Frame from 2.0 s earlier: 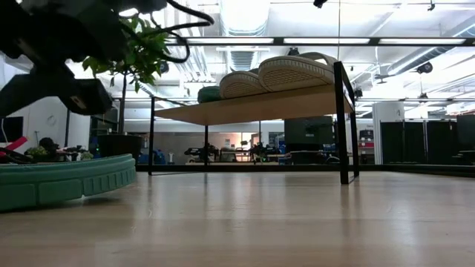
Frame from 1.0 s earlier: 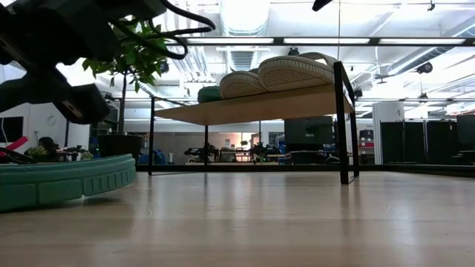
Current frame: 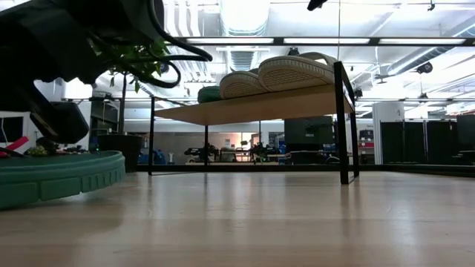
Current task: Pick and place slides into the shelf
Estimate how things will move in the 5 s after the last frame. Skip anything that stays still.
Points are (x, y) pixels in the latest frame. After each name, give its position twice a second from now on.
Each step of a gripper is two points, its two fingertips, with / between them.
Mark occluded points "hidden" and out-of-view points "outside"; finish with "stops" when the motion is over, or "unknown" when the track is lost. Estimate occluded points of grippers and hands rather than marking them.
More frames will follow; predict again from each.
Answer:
green slide sandal: (42, 178) (45, 118) (99, 64) (178, 13) (216, 1) hidden hidden hidden hidden hidden hidden
robot's left gripper: outside outside (66, 11)/(66, 11) outside outside outside outside outside outside outside outside
robot's right gripper: (309, 11)/(310, 11) (309, 11)/(310, 11) (308, 10)/(309, 10) outside outside outside outside outside outside outside outside

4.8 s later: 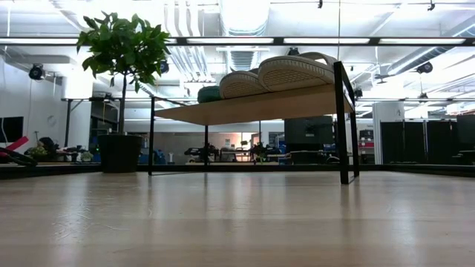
green slide sandal: hidden hidden hidden hidden (266, 0) (272, 1) hidden hidden hidden hidden (292, 0)

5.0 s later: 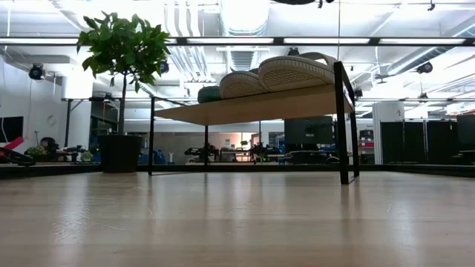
green slide sandal: (292, 0) hidden hidden hidden hidden hidden hidden hidden hidden hidden (212, 2)
robot's left gripper: outside outside outside outside outside outside outside outside outside outside (198, 2)/(200, 3)

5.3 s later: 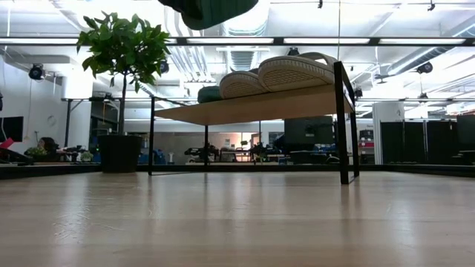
green slide sandal: (218, 4) (223, 7) (227, 10) (229, 10) (230, 10) (232, 11) (234, 7) (255, 0) (261, 0) (258, 2) (256, 3)
robot's left gripper: (194, 15)/(196, 16) (195, 18)/(197, 19) (199, 22)/(200, 22) (199, 23)/(201, 24) (199, 23)/(200, 24) (199, 23)/(201, 24) (183, 9)/(190, 20) outside outside outside outside
robot's right gripper: outside outside outside outside outside outside outside outside outside outside (275, 0)/outside

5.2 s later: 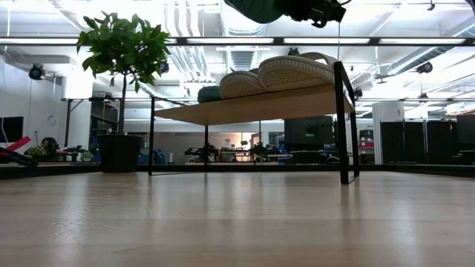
green slide sandal: (255, 4) (252, 1) (252, 1) (251, 1) (247, 1) (228, 4) (214, 18) (212, 40) (216, 65) (214, 76) (209, 79)
robot's left gripper: outside outside outside outside outside outside (182, 10)/(183, 13) (193, 30)/(194, 32) (199, 55)/(201, 57) (204, 74)/(205, 76) (197, 71)/(197, 74)
robot's right gripper: (275, 0)/outside outside outside outside outside outside outside outside outside (281, 0)/(278, 4) (280, 2)/(278, 5)

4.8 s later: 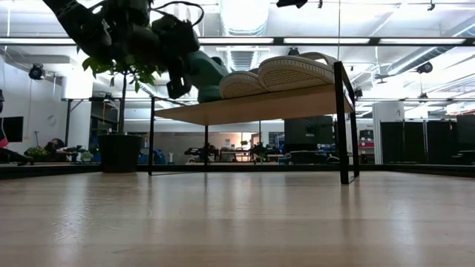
green slide sandal: (211, 75) (206, 85) (206, 89) (206, 93) (205, 95) stops
robot's left gripper: (196, 66)/(197, 69) (195, 77)/(195, 80) (194, 89)/(193, 92) (196, 93)/(195, 97) (194, 96)/(193, 99) (195, 99)/(194, 102) (192, 100)/(189, 114) (184, 91)/(180, 104) (175, 73)/(173, 86) (166, 38)/(173, 39) (161, 36)/(168, 37)
robot's right gripper: (280, 2)/(278, 5) (282, 4)/(279, 7) (283, 5)/(281, 8) (283, 5)/(281, 7) (283, 5)/(281, 7) (283, 5)/(281, 7) (283, 5)/(281, 7) (283, 5)/(281, 7) (282, 5)/(281, 8) (253, 34)/(253, 35) (230, 70)/(230, 70)

